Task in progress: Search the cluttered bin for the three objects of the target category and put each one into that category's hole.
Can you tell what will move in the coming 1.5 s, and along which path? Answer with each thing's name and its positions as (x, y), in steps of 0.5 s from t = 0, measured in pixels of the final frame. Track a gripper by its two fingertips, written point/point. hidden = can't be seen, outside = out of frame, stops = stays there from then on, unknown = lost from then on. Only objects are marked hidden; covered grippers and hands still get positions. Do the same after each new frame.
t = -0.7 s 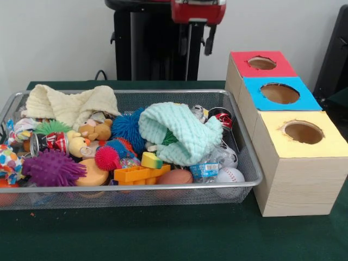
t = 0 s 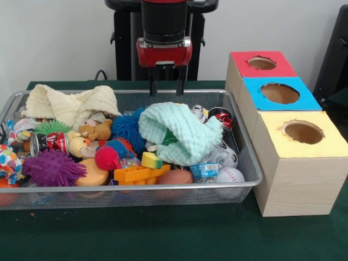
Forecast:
gripper: (175, 96)/(155, 97) (170, 105)/(151, 107) (189, 126)/(169, 129) (138, 133)/(116, 135)

